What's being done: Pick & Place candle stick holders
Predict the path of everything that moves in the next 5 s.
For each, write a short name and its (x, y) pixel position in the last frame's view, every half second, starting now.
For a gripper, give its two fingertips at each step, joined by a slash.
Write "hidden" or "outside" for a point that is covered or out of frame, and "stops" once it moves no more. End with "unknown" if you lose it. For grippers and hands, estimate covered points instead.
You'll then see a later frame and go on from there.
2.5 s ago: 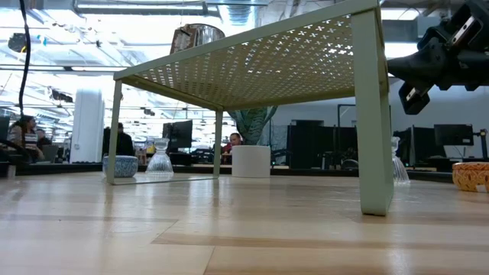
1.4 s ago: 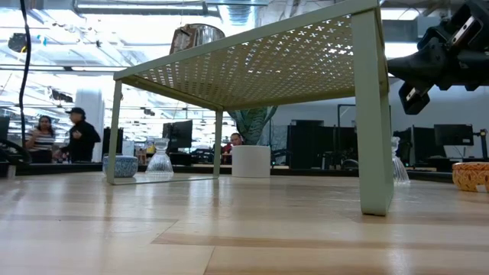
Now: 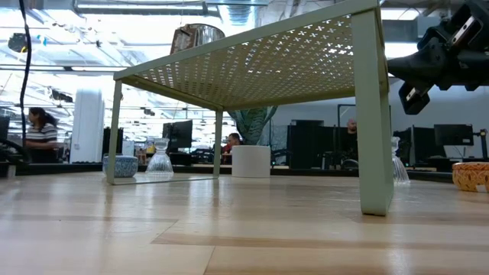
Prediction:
tall ribbed silver candle holder: hidden hidden (0, 27) (78, 6) (123, 24) (135, 31) (139, 36) (146, 30) (151, 31) (156, 34) (157, 34)
left gripper: outside outside outside outside (122, 4)/(131, 3) (138, 17)/(147, 15) (144, 24)/(152, 23) (151, 16)/(160, 15) (158, 18)/(167, 16) (164, 14)/(173, 11) (163, 10)/(177, 7)

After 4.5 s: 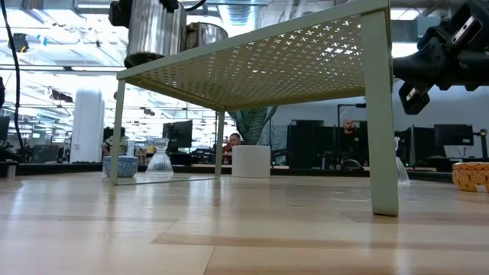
left gripper: (164, 14)/(173, 11) (163, 10)/(177, 7) (162, 7)/(182, 2) (159, 5)/(182, 5) (150, 28)/(174, 27) (141, 52)/(166, 50) (143, 81)/(167, 80) (149, 112)/(170, 110) (154, 142)/(173, 141) (154, 145)/(168, 145) (154, 147)/(168, 147)

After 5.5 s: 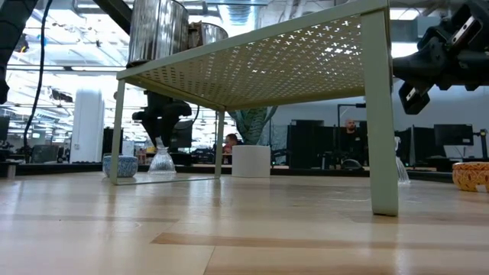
clear glass candlestick holder: (162, 157) (165, 141) (168, 95) hidden (222, 3) (243, 8) (266, 15) hidden hidden hidden hidden
left gripper: (156, 147)/(167, 147) (160, 131)/(169, 130) (164, 72)/(174, 71) (168, 23)/(178, 21) outside outside (256, 20)/(264, 13) (264, 35)/(275, 31) (263, 35)/(275, 31) (262, 35)/(274, 31) (261, 32)/(279, 25)

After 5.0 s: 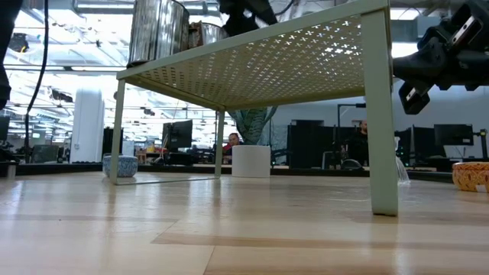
left gripper: (261, 32)/(279, 25) (218, 0)/(233, 0) (244, 32)/(249, 30) (257, 39)/(262, 37) outside outside outside outside outside outside outside
right gripper: (379, 62)/(380, 66) (379, 62)/(380, 66) (379, 62)/(380, 66) (379, 62)/(380, 66) (379, 62)/(380, 66) (379, 62)/(380, 66) (379, 62)/(380, 66) (378, 64)/(380, 68) (385, 65)/(387, 69) (404, 62)/(407, 66) outside

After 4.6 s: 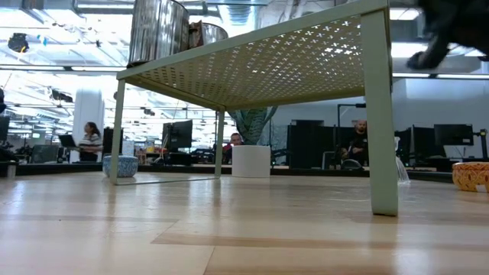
left gripper: outside outside outside outside outside outside (71, 4)/(73, 4) (99, 25)/(101, 23) (112, 43)/(115, 40) (123, 61)/(126, 59) (130, 73)/(132, 71)
right gripper: (407, 61)/(410, 66) outside outside outside outside outside outside (426, 14)/(431, 18) outside outside (455, 45)/(462, 55)

